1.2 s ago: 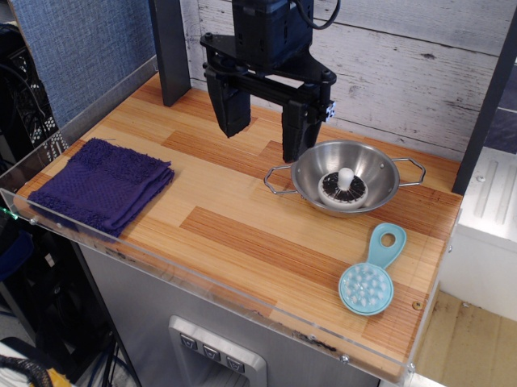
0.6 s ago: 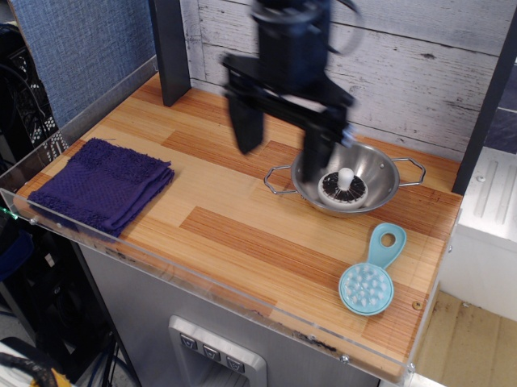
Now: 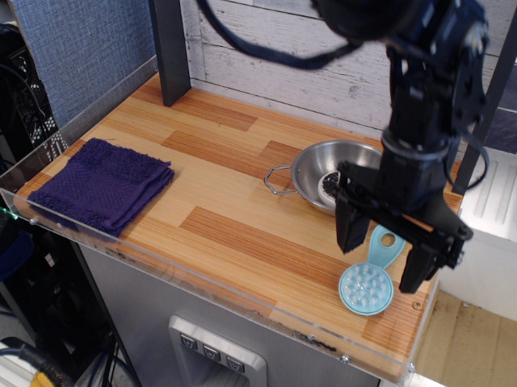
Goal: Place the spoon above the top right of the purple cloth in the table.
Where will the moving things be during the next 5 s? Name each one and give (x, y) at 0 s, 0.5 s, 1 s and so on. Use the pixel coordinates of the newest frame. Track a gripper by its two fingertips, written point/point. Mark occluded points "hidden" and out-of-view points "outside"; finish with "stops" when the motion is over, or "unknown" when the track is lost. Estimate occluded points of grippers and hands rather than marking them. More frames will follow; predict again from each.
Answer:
light blue spoon-shaped brush: (372, 272) (377, 271) (385, 275) (363, 271) (289, 202) (222, 151) (172, 126) (159, 123) (179, 130) (219, 139) (227, 141)
black robot gripper: (349, 248)/(410, 290) (355, 266)/(408, 302) (370, 269)/(408, 296) (356, 266)/(384, 287) (283, 196)/(306, 211) (217, 148)/(237, 158) (167, 125)/(187, 133) (152, 121)/(171, 129) (168, 124)/(192, 134) (204, 125)/(239, 138) (212, 95)/(257, 110)

